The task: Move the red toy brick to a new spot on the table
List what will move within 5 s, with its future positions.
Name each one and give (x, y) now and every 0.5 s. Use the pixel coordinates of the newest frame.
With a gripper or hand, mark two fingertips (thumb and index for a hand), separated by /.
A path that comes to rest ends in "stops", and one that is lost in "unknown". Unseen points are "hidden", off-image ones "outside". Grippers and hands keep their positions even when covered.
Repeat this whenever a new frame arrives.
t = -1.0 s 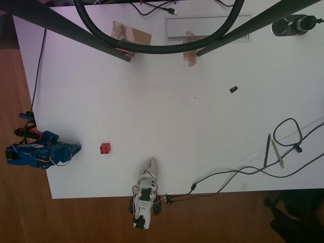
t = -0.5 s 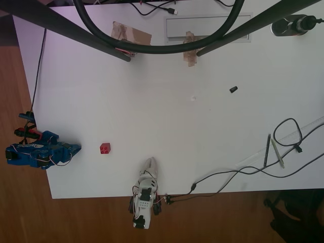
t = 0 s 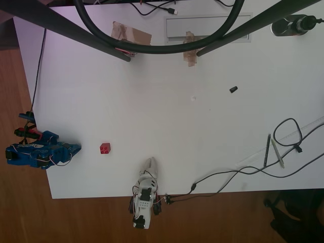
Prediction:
red toy brick: (105, 148) (105, 148) (105, 148) (105, 148) (105, 148) (105, 148) (105, 149) (105, 152) (101, 169) (80, 190) (67, 188)
human hand: outside outside outside outside outside outside outside outside (57, 6)/(67, 14) (29, 24)/(39, 34) (24, 20)/(34, 29)
gripper: (83, 148)/(83, 148) (83, 148)/(83, 148) (83, 148)/(83, 148) (83, 150)/(83, 150) (88, 157)/(89, 153) (98, 155)/(101, 143) (106, 157)/(110, 145) (109, 155)/(110, 150) (106, 180)/(109, 177) (75, 201)/(81, 201) (65, 193)/(72, 192)

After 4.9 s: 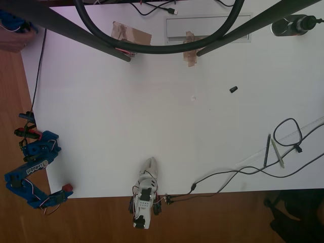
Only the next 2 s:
human hand: (25, 21)/(35, 30) (20, 16)/(30, 25) outside outside outside
gripper: (65, 195)/(71, 195) (70, 209)/(83, 207) (86, 170)/(88, 167) (82, 147)/(82, 147) (83, 144)/(83, 143)

